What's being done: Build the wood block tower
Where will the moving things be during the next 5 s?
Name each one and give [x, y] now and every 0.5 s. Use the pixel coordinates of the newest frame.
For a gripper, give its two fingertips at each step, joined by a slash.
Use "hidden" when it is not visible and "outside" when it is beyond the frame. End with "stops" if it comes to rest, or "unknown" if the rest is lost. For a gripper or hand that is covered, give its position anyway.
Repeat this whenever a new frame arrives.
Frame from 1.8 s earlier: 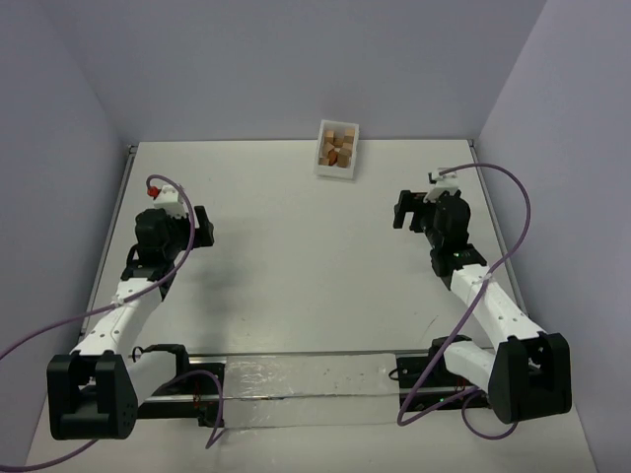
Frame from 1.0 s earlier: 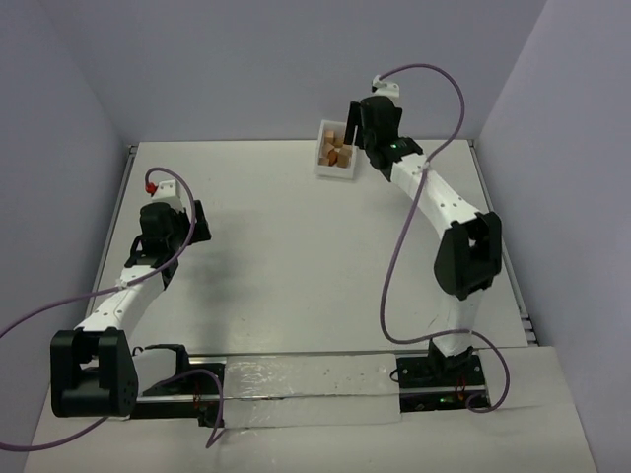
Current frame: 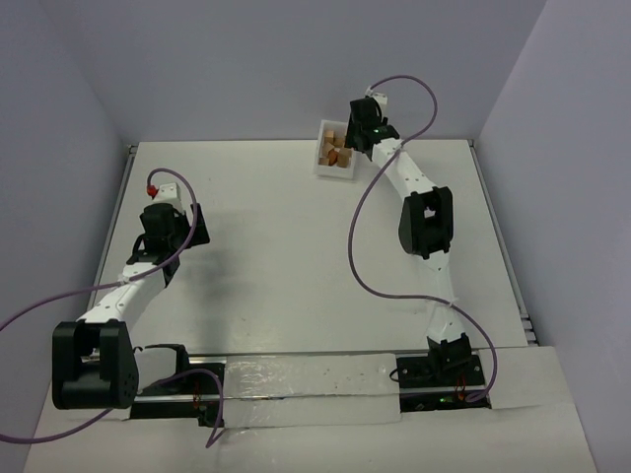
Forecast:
white plastic bin: [337, 150] [337, 150] [340, 160] [339, 176] [340, 191] [344, 197] [344, 197] [349, 197] [339, 205] [329, 207] [323, 213]
long wood block: [344, 157] [344, 157] [346, 167] [346, 183] [347, 198] [350, 204] [348, 204] [354, 205] [344, 217] [337, 225] hidden
long wood block: [328, 150] [328, 150] [331, 158] [331, 172] [331, 187] [333, 194] [333, 194] [338, 194] [328, 202] [322, 207] hidden
reddish-brown wood wedge: [332, 158] [332, 158] [334, 166] [334, 180] [335, 195] [338, 202] [337, 201] [342, 202] [334, 211] [329, 217] hidden
wood cube: [329, 136] [329, 136] [333, 145] [334, 160] [333, 174] [334, 180] [334, 180] [339, 180] [326, 190] [318, 195] hidden
wood cube: [338, 143] [338, 143] [342, 152] [343, 167] [343, 181] [344, 186] [344, 186] [348, 186] [335, 190] [328, 192] hidden
wood cube: hidden hidden hidden hidden hidden hidden [355, 187] [357, 185] [339, 196] [328, 202] hidden
wood cube: [347, 145] hidden hidden hidden hidden hidden [354, 195] hidden hidden hidden hidden
wood cube: [324, 161] [324, 161] [327, 171] [326, 187] [329, 203] [333, 210] [333, 210] [338, 211] [331, 223] [327, 230] hidden
robot's left gripper: [171, 233]/[203, 227] [171, 234]/[203, 228] [171, 234]/[203, 228] [170, 233]/[203, 228] [170, 232]/[202, 227] [170, 232]/[202, 227] [169, 232]/[202, 227] [169, 232]/[201, 227] [168, 231]/[201, 226] [158, 227]/[193, 221] [154, 229]/[189, 222]
robot's right gripper: [354, 142]/[372, 146] [353, 149]/[367, 152] [355, 150]/[358, 151] [355, 178]/[359, 179] [359, 207]/[365, 208] [360, 215]/[367, 216] [354, 192]/[372, 194] [365, 201]/[370, 201] [365, 205]/[367, 205] [353, 201]/[356, 200] [338, 199]/[340, 198]

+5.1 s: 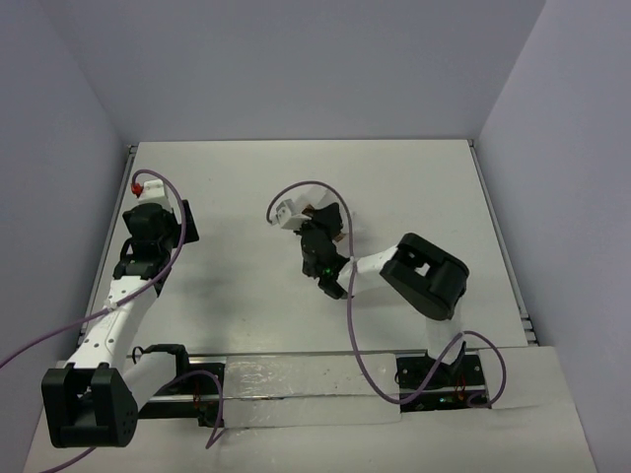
white plastic bin: [323, 217] [323, 231] [305, 236] [296, 230] [291, 226] [292, 215] [300, 201] [313, 188] [327, 177] [342, 167] [340, 163]
long wood block: hidden [339, 246] [322, 253] [315, 254] [310, 257] [307, 261] stops
wood cube: [339, 236] [336, 254] [319, 265] [317, 263] [318, 261] [318, 261] [318, 261] hidden hidden [318, 261] [318, 261]
wood cube: hidden hidden [321, 247] [317, 243] [308, 249] hidden hidden hidden hidden [306, 250] [306, 250]
robot's right gripper: [334, 204]/[335, 202] [321, 218]/[321, 216] [299, 225]/[299, 223] [293, 222]/[293, 220] [282, 219]/[281, 217] [277, 206]/[276, 204] [297, 192]/[296, 191] [313, 175]/[314, 173] [344, 147]/[347, 146] [356, 160]/[359, 160] [354, 159]/[357, 159]

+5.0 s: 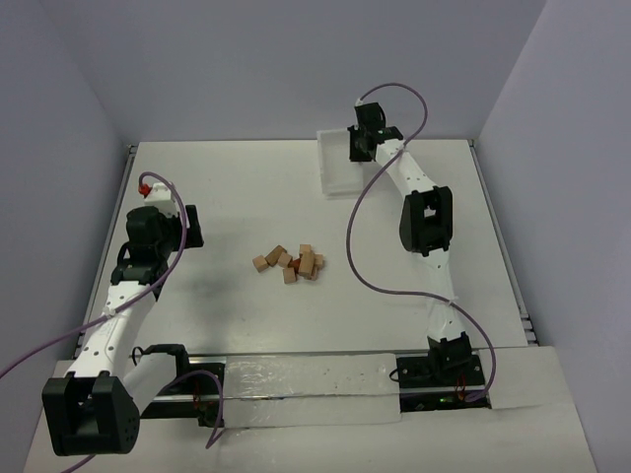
long wood block: [307, 264] [307, 264] [307, 264] [307, 264] [307, 264] [307, 264] [307, 264] [308, 263] [325, 250] [335, 261] [312, 259]
reddish-brown wood wedge: [298, 265] [298, 265] [298, 265] [298, 265] [298, 265] [298, 265] [298, 265] [298, 265] [298, 265] [298, 265] [284, 266]
wood cube: [285, 260] [285, 260] [285, 260] hidden hidden hidden hidden hidden [285, 260] [285, 260] [272, 265]
robot's left gripper: [164, 229]/[198, 226] [166, 231]/[200, 229] [180, 226]/[211, 229] [241, 220]/[254, 245] [294, 239]/[293, 266] [310, 246]/[303, 275] [312, 248]/[305, 277] [311, 253]/[306, 272] [327, 238]/[323, 259] [340, 253]/[337, 271] [315, 248]/[314, 266]
robot's right gripper: [354, 159]/[356, 159] [346, 159]/[367, 161] [341, 138]/[369, 139] [341, 183]/[366, 177] [374, 193]/[396, 192] [383, 191]/[404, 190] stops

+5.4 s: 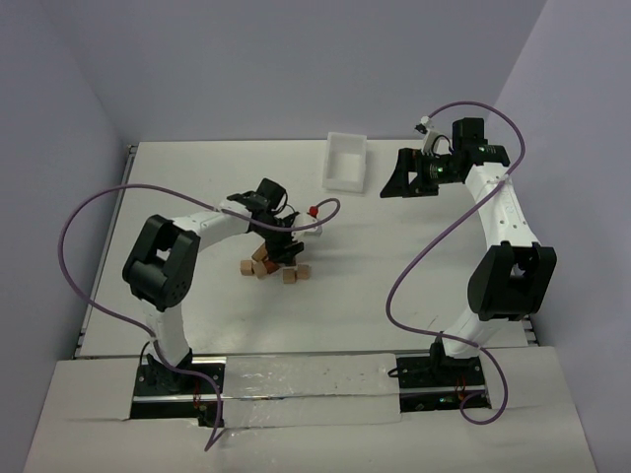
long wood block: [290, 255] [279, 259] [294, 271] [316, 274] [315, 271] [301, 262] stops
wood cube: [289, 276] [289, 276] [300, 285] [311, 294] stops
wood cube: [304, 272] [304, 272] [308, 273] [325, 275] [334, 273] stops
robot's left gripper: [290, 245]/[291, 263] [273, 249]/[274, 267] [296, 264]/[294, 283] [320, 264]/[319, 283] [309, 263]/[309, 282] [300, 253]/[302, 271] [299, 252]/[301, 271] [299, 247]/[301, 275] [299, 203]/[305, 237] [258, 224]/[263, 253] [261, 233]/[262, 260]

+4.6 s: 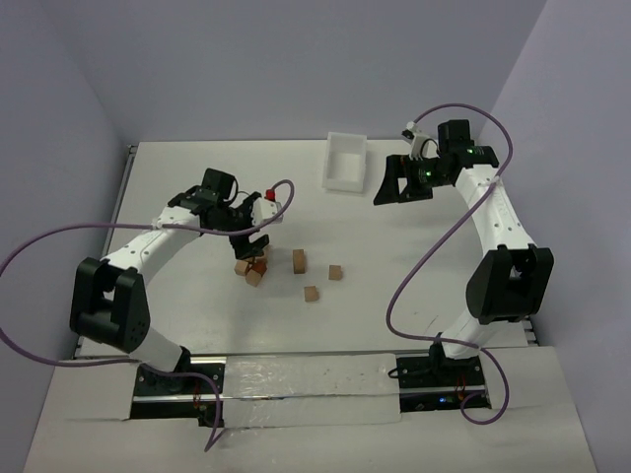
robot's left gripper: [259, 226]/[264, 254] [261, 232]/[262, 259] [263, 236]/[262, 262] [263, 239]/[262, 259] [263, 240]/[263, 258] [264, 235]/[264, 249] [263, 229]/[264, 255] [264, 229]/[264, 257] [265, 236]/[265, 263] [266, 241]/[266, 259] [282, 228]/[283, 248]

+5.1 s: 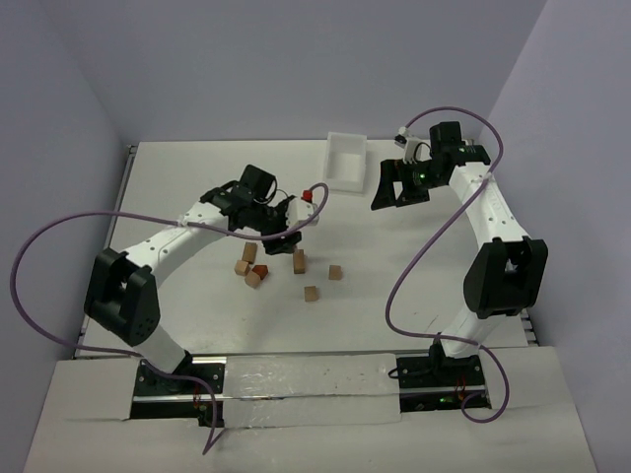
robot's left gripper: [291, 230]/[293, 251] [299, 247]/[302, 267] stops

